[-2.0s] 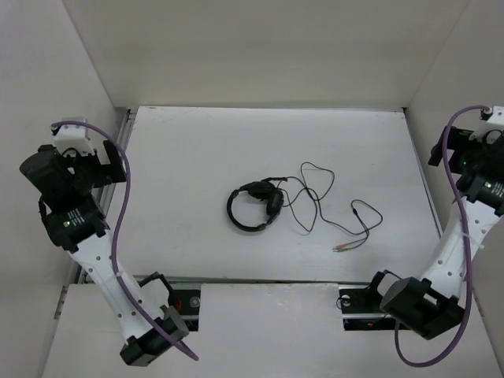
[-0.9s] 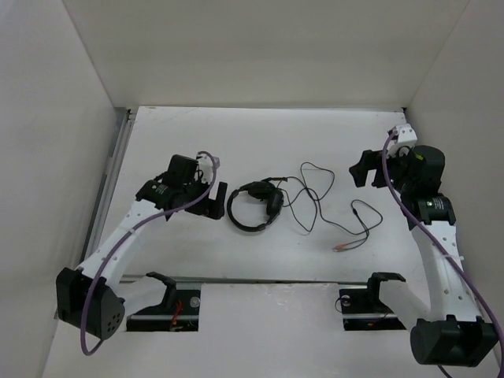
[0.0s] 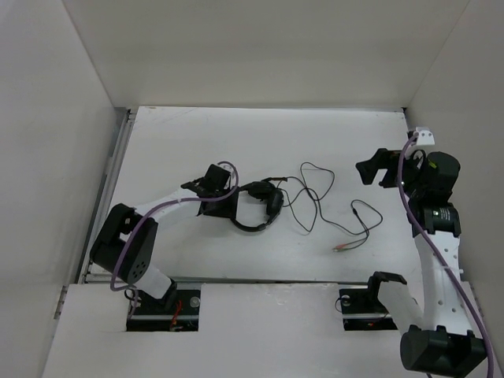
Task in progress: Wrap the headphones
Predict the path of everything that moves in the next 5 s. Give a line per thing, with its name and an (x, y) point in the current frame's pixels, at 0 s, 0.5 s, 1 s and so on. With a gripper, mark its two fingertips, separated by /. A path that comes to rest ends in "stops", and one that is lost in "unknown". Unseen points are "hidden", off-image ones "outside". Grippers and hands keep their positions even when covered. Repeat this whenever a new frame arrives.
black wired headphones: (258, 204) (264, 208) (257, 163) (250, 121) (242, 103) (231, 82) (211, 71) (219, 95) (269, 137) (278, 141) (277, 112)
robot's left gripper: (221, 213)/(234, 215) (236, 211)/(238, 211) (226, 158)/(229, 158) (216, 119)/(219, 119) (208, 102)/(210, 102) (197, 84)/(199, 84) (173, 74)/(175, 74) (172, 91)/(175, 91) (238, 120)/(240, 122) (245, 121)/(247, 123) (254, 117)/(256, 119)
robot's right gripper: (358, 163)/(382, 162) (363, 162)/(388, 162) (328, 188)/(350, 172) (283, 171)/(298, 150) (262, 161)/(276, 141) (255, 153)/(262, 141) (256, 158)/(256, 158) (290, 122)/(290, 122) (314, 44)/(314, 44) (310, 62)/(310, 62) (308, 74)/(308, 74)

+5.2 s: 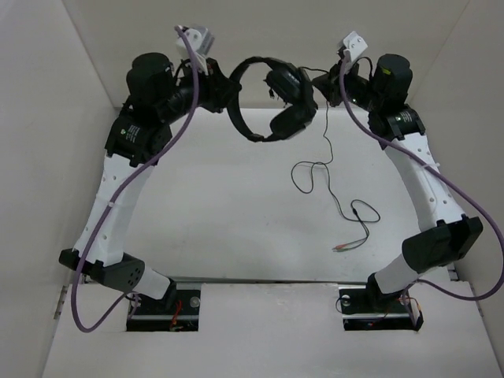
black wired headphones: (276, 99) (265, 69) (250, 51) (228, 38) (217, 36) (219, 48) (238, 91) (252, 125) (260, 133) stops
robot's left gripper: (239, 84)/(241, 85) (233, 64)/(235, 64) (221, 49)/(223, 49) (197, 45)/(199, 44) (179, 51)/(182, 50) (179, 57)/(181, 56) (199, 93)/(201, 93) (219, 121)/(222, 121) (231, 128)/(234, 129) (220, 122)/(223, 123) (221, 125)/(223, 125)
robot's right gripper: (311, 81)/(311, 81) (278, 124)/(278, 124) (253, 148)/(252, 147) (238, 166)/(237, 164) (236, 172)/(236, 172) (227, 182)/(227, 182) (235, 170)/(235, 169) (275, 119)/(275, 119) (279, 79)/(279, 79) (285, 77)/(285, 77) (289, 74)/(289, 74)

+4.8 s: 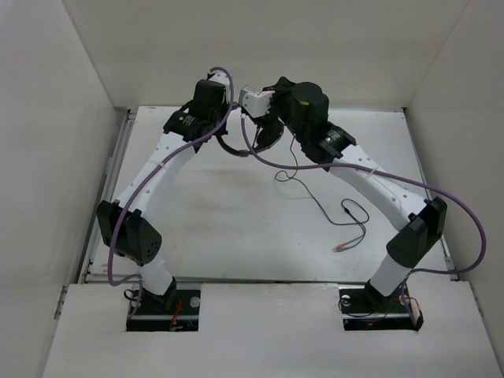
black wired headphones: (254, 129) (269, 136) (284, 147) (285, 128) (279, 86) (230, 40) (203, 33) (220, 75) (242, 121) (281, 141) (300, 131)
robot's left gripper: (217, 124)/(220, 125) (231, 126)/(234, 127) (254, 134)/(256, 135) (257, 121)/(259, 122) (246, 69)/(248, 70) (191, 33)/(194, 33) (156, 28)/(159, 28) (157, 50)/(160, 50) (205, 104)/(208, 105) (250, 111)/(252, 113) (268, 106)/(270, 108)
robot's right gripper: (282, 77)/(282, 77) (303, 65)/(303, 64) (292, 79)/(292, 78) (302, 94)/(303, 93) (259, 151)/(260, 150) (229, 183)/(230, 183) (233, 200)/(233, 200) (234, 190)/(234, 190) (284, 109)/(284, 109) (318, 84)/(318, 84) (323, 83)/(323, 83)

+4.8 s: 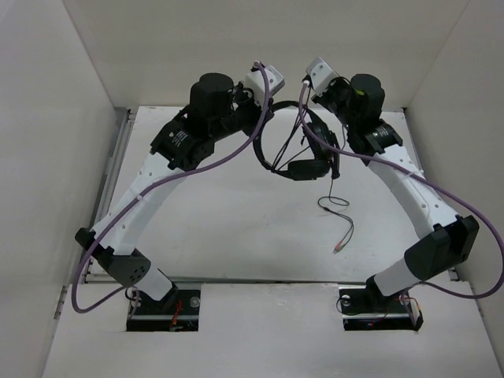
black wired headphones: (300, 143) (299, 114) (267, 63) (239, 31) (230, 53) (245, 95) (276, 128) (298, 140) (309, 123) (317, 98) (305, 68)
robot's left gripper: (271, 110)/(273, 113) (266, 83)/(268, 85) (233, 39)/(236, 41) (177, 12)/(181, 12) (182, 42)/(185, 43) (208, 74)/(210, 75) (247, 103)/(249, 105) (268, 109)/(270, 111) (284, 100)/(287, 102) (284, 67)/(287, 70) (250, 30)/(253, 32)
robot's right gripper: (326, 80)/(326, 80) (297, 112)/(299, 110) (261, 175)/(262, 175) (248, 204)/(248, 204) (257, 173)/(257, 173) (288, 120)/(288, 120) (326, 71)/(326, 71) (335, 65)/(335, 65) (319, 72)/(319, 72) (285, 127)/(287, 126) (264, 161)/(264, 161)

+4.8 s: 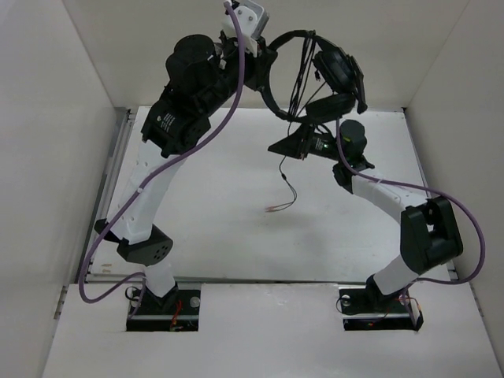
black wired headphones: (318, 80) (282, 48) (248, 21) (241, 26) (256, 88) (291, 130) (314, 129) (322, 132) (323, 140) (319, 134) (310, 120)
robot's left gripper: (272, 48)/(275, 50) (223, 14)/(227, 15) (191, 2)/(194, 2) (185, 8)/(188, 9) (219, 69)/(221, 70) (264, 111)/(266, 113) (282, 97)/(284, 99) (295, 108)/(297, 110) (296, 114)/(298, 116) (291, 109)/(293, 111) (277, 94)/(279, 95)
robot's right gripper: (268, 147)/(269, 148) (260, 170)/(260, 170) (254, 189)/(253, 188) (258, 178)/(258, 178) (288, 125)/(288, 125) (336, 73)/(336, 73) (340, 73)/(340, 73) (315, 89)/(315, 89) (306, 112)/(306, 112) (299, 134)/(303, 128) (301, 141)/(302, 137)

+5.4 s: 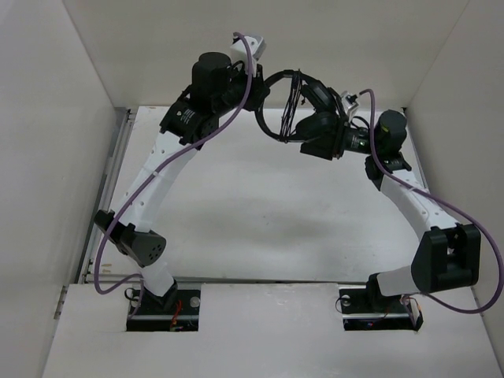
black wired headphones: (304, 109) (291, 134) (280, 169) (271, 190) (268, 193) (268, 190) (271, 183) (267, 180) stops
robot's left gripper: (267, 88)/(269, 89) (257, 115)/(259, 116) (246, 148)/(249, 149) (237, 181)/(239, 182) (234, 184)/(236, 184) (237, 184)/(239, 185) (241, 176)/(243, 176) (237, 176)/(239, 176) (239, 174)/(241, 174) (237, 172)/(245, 172) (228, 164)/(244, 164)
robot's right gripper: (300, 149)/(300, 146) (318, 143)/(320, 141) (331, 137)/(334, 134) (332, 142)/(335, 140) (335, 143)/(339, 141) (337, 147)/(341, 145) (336, 151)/(340, 148) (335, 154)/(340, 152) stops

